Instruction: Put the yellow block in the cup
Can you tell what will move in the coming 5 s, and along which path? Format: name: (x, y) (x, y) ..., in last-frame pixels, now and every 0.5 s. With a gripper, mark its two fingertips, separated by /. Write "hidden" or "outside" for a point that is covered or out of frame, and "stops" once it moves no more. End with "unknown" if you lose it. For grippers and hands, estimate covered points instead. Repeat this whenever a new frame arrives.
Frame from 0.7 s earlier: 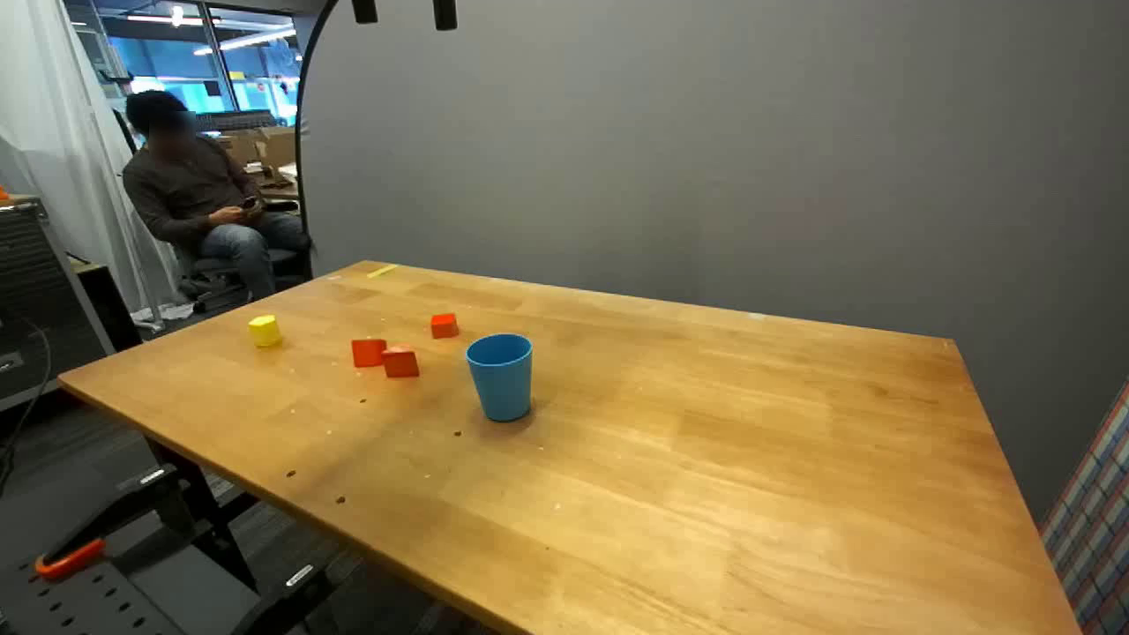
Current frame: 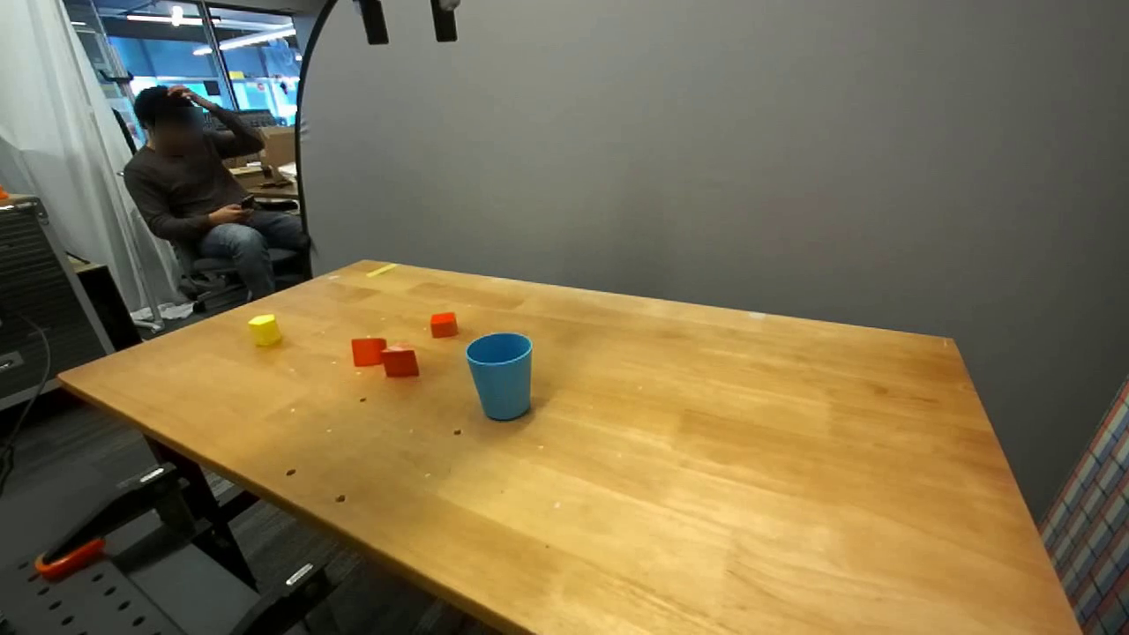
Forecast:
yellow block: (265, 330) (265, 330) (265, 330) (265, 330) (265, 330) (265, 330) (265, 330) (269, 323) (278, 307) (286, 291) (293, 272)
gripper: (447, 42)/(383, 46) (402, 140)/(351, 154) (359, 213)/(306, 220) (324, 247)/(270, 247) (314, 265)/(259, 265) (308, 282)/(253, 282) (294, 314)/(238, 313) (288, 341)/(240, 341) (283, 334)/(258, 335) (305, 302)/(284, 303) (308, 284)/(293, 282)

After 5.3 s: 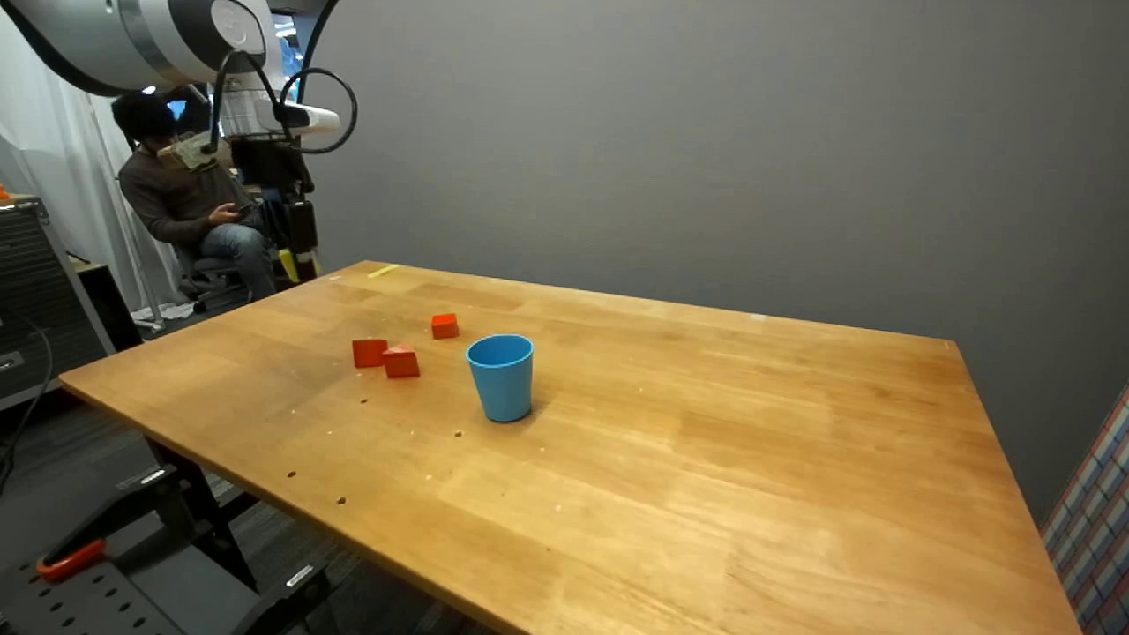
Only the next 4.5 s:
yellow block: (295, 265) (349, 234) (372, 217) (396, 227) (430, 251) (464, 274) (492, 304) hidden hidden hidden
gripper: (309, 277)/(298, 274) (358, 253)/(356, 247) (375, 235)/(383, 226) (391, 264)/(405, 252) (427, 283)/(443, 271) (461, 301)/(473, 290) (486, 318)/(497, 306) (486, 317)/(503, 292) (400, 279)/(402, 259) (299, 219)/(285, 209)

